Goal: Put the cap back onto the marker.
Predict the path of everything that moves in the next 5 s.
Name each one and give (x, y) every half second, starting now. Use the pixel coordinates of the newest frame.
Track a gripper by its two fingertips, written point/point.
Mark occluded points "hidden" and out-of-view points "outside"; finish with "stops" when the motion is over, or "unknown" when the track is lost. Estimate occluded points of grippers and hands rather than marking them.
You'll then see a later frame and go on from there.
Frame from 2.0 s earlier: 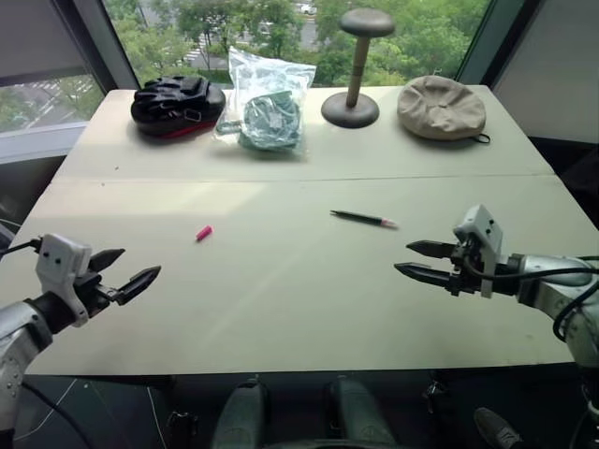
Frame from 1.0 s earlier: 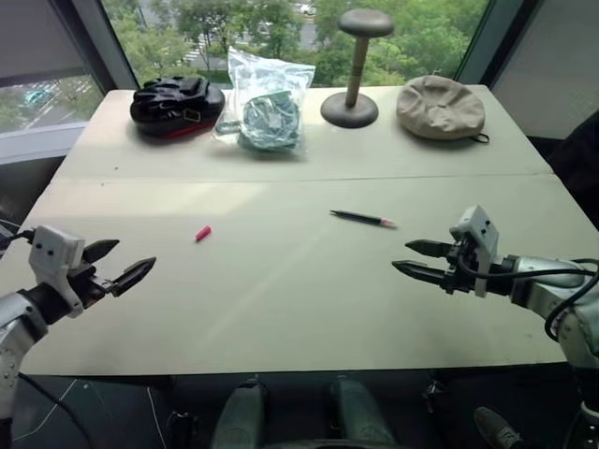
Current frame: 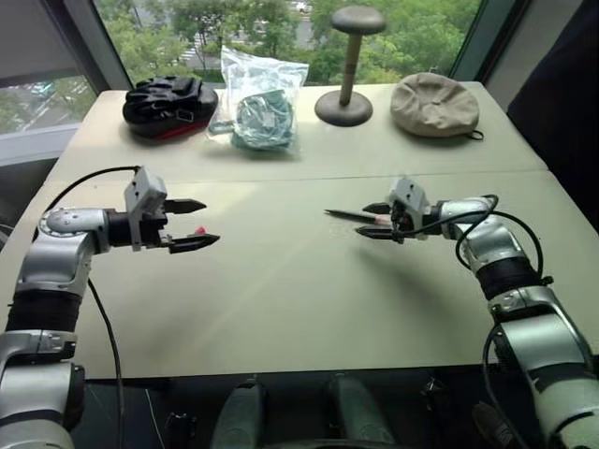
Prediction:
black marker: (359, 218) (359, 218) (359, 219) (359, 224) (354, 203) (323, 241) (320, 241) (321, 237) (325, 232) (334, 220) (336, 210)
pink marker cap: (198, 234) (198, 234) (198, 234) (198, 234) (192, 236) (197, 235) (197, 235) (196, 234) (201, 231) (241, 218) (275, 210)
left gripper: (207, 206)/(220, 237) (203, 218)/(219, 249) (200, 220)/(217, 251) (201, 220)/(219, 251) (172, 216)/(197, 241) (154, 225)/(182, 245) (181, 223)/(206, 241) (187, 222)/(207, 239) (203, 227)/(206, 233) (243, 215)/(246, 222) (277, 206)/(280, 214)
right gripper: (362, 209)/(354, 230) (349, 208)/(342, 228) (345, 208)/(339, 226) (345, 213)/(343, 220) (341, 195)/(338, 202) (311, 236)/(310, 244) (308, 235)/(306, 243) (309, 230)/(306, 238) (313, 225)/(310, 233) (321, 214)/(320, 222) (324, 205)/(323, 213)

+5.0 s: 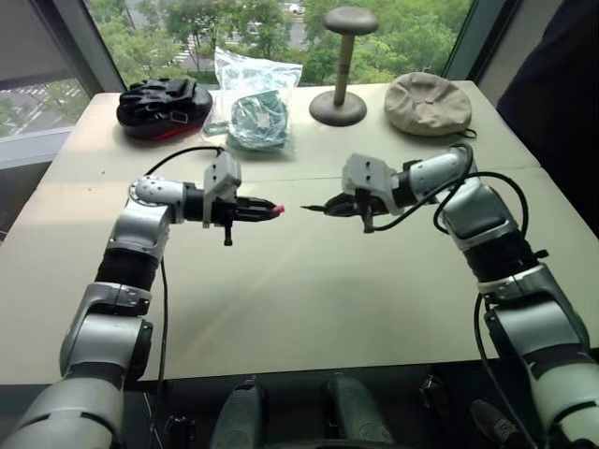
black marker: (336, 210) (328, 211) (324, 211) (324, 211) (323, 213) (323, 215) (320, 211) (318, 214) (307, 224) (312, 224) (315, 224)
pink marker cap: (275, 210) (278, 209) (280, 209) (279, 213) (282, 213) (285, 213) (288, 206) (291, 204) (275, 216) (282, 219) (285, 217)
left gripper: (277, 206)/(280, 214) (280, 205)/(283, 214) (282, 205)/(284, 213) (281, 209)/(284, 217) (284, 209)/(286, 217) (287, 209)/(290, 217) (291, 202)/(292, 210) (293, 200)/(293, 209) (278, 211)/(276, 221) (285, 214)/(284, 223) (288, 213)/(287, 222)
right gripper: (324, 205)/(323, 213) (317, 205)/(315, 214) (313, 206)/(311, 214) (313, 207)/(312, 215) (312, 208)/(311, 217) (312, 210)/(311, 218) (311, 204)/(310, 212) (308, 207)/(306, 214) (296, 217)/(294, 224) (299, 219)/(298, 226) (303, 218)/(301, 225)

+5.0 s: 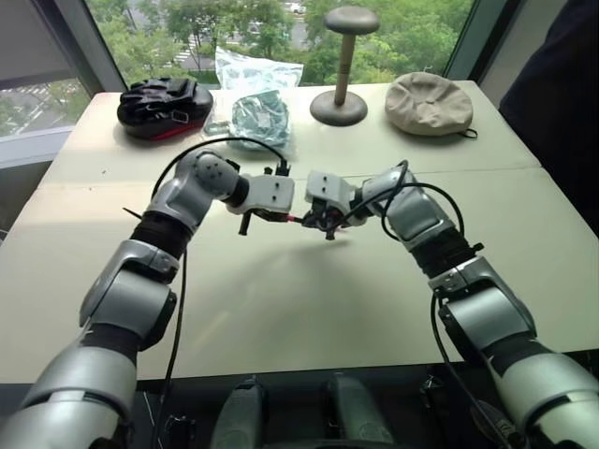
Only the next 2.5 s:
black marker: (315, 224) (315, 213) (335, 216) (407, 201) (432, 227) (437, 233)
pink marker cap: (285, 217) (287, 207) (309, 206) (386, 180) (418, 199) (428, 204)
left gripper: (288, 213)/(287, 222) (288, 200)/(282, 238) (277, 186)/(279, 224) (241, 188)/(259, 220) (216, 209)/(255, 224) (197, 204)/(236, 214)
right gripper: (303, 218)/(301, 225) (297, 205)/(296, 213) (325, 209)/(322, 216) (399, 190)/(395, 196) (423, 209)/(421, 215) (453, 188)/(428, 204)

